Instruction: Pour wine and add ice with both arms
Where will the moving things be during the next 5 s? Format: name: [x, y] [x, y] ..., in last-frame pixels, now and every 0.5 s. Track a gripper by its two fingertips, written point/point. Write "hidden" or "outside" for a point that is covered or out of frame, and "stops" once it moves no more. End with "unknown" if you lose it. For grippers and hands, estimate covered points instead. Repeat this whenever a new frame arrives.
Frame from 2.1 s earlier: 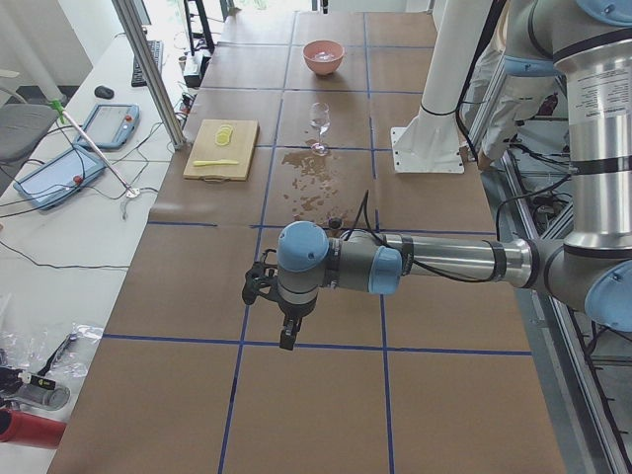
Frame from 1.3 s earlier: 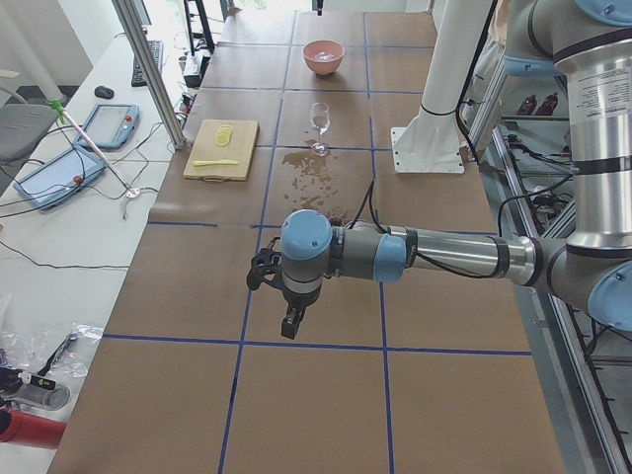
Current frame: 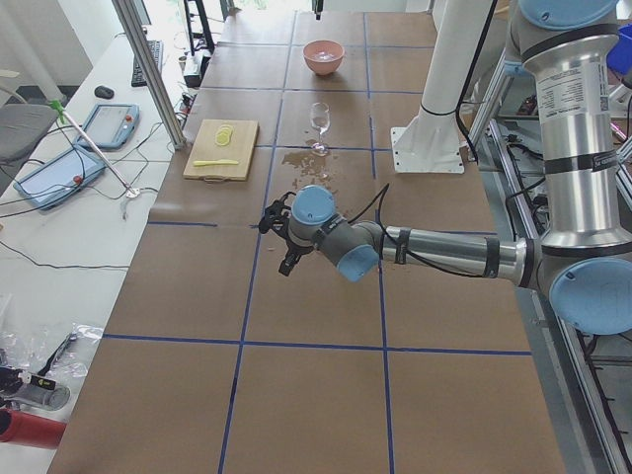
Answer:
robot's left gripper: [289, 270]/[305, 244] [313, 258]/[331, 236] [330, 252]/[346, 230] [338, 241]/[349, 218] [338, 247]/[347, 224] [340, 244]/[347, 224] [338, 244]/[344, 223] [335, 243]/[341, 223] [328, 247]/[333, 227] [326, 248]/[330, 230] [325, 244]/[328, 232]

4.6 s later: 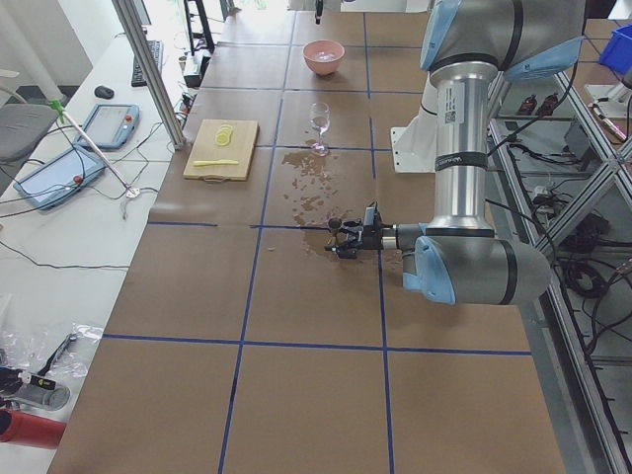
steel jigger: [335, 232] [334, 226] [332, 220] [333, 201] [334, 168] [336, 135] [328, 124] [322, 120] [317, 117] stops
robot's left gripper: [326, 248]/[330, 230] [325, 241]/[327, 233] [325, 230]/[326, 225] [325, 196]/[327, 191] [327, 158]/[329, 154] [328, 138]/[330, 135] [321, 129]/[323, 127] [311, 121]/[313, 120] [309, 120]/[311, 120] stops

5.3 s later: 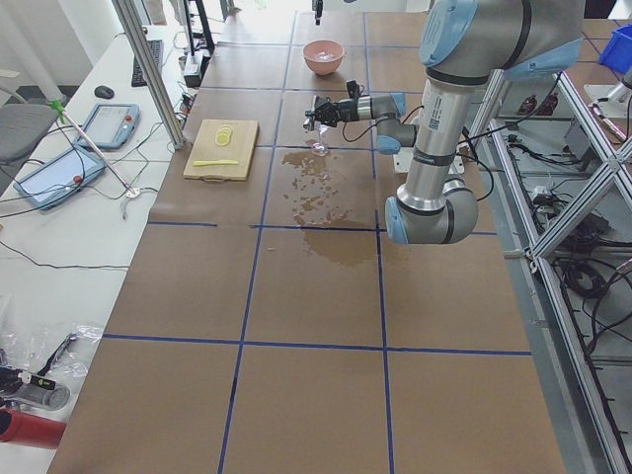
steel jigger: [312, 114] [313, 109] [314, 107] [314, 109] [314, 115] [315, 165] [318, 205] [325, 212] [332, 218] [347, 222] [350, 227]
robot's left gripper: [306, 115]/[308, 119] [305, 109]/[306, 114] [306, 110]/[307, 115] [306, 109]/[307, 115] [306, 139]/[307, 144] [306, 183]/[308, 187] [307, 215]/[309, 217] [311, 220]/[312, 220] [321, 219]/[324, 215] [336, 224]/[339, 219] [343, 229]/[345, 224]

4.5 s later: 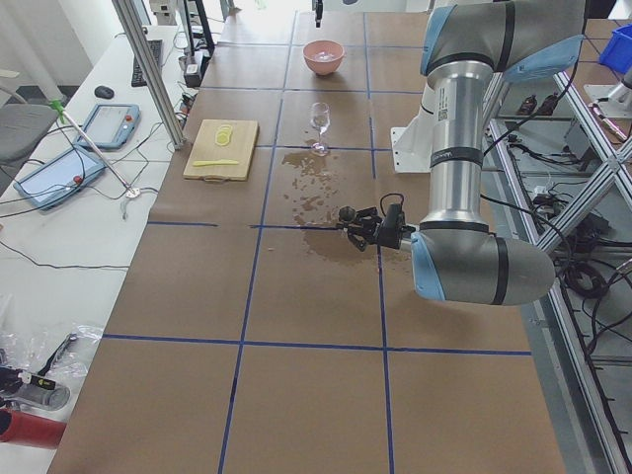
steel jigger: [347, 222] [350, 227] [353, 231] [354, 237] [352, 244] [351, 251] [350, 264] [352, 285] [353, 292] stops
robot's left gripper: [336, 224]/[338, 219] [343, 229]/[345, 224] [344, 233]/[347, 229] [347, 234]/[349, 230] [345, 225]/[347, 220] [341, 233]/[342, 227] [343, 276]/[343, 269] [346, 296]/[346, 289] [352, 299]/[352, 292] [351, 304]/[352, 298] [351, 305]/[352, 299]

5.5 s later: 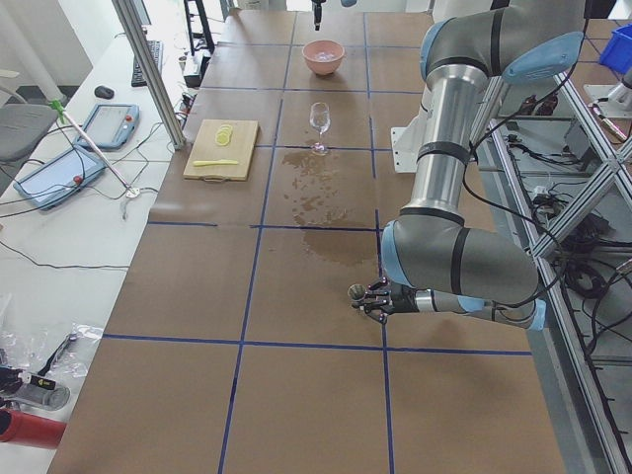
robot's left gripper: [353, 305]/[354, 297] [355, 305]/[357, 294] [356, 306]/[360, 287] [359, 300]/[363, 277] [359, 307]/[363, 283] [355, 310]/[358, 286] [354, 307]/[357, 283] [349, 306]/[351, 280] [348, 292]/[349, 266] [352, 265]/[353, 240] [359, 220]/[359, 198]

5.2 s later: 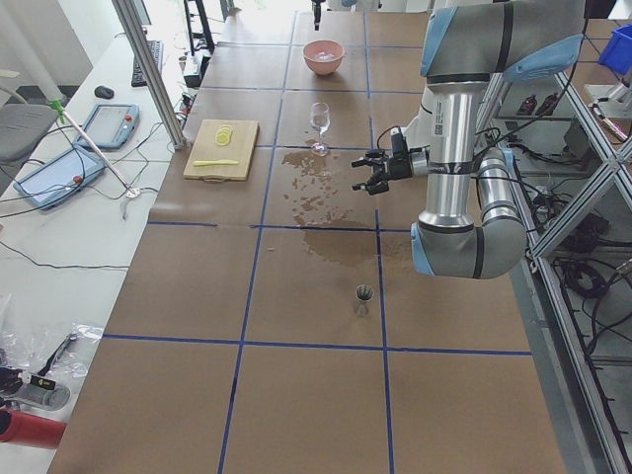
robot's left gripper: [353, 189]/[352, 168] [330, 152]/[328, 131] [309, 121]/[303, 106] [305, 94]/[298, 94] [300, 65]/[293, 75] [278, 42]/[271, 63] [240, 22]/[238, 47] [177, 49]/[195, 65] [158, 137]/[185, 137] [197, 234]/[218, 211] [265, 295]/[273, 263]

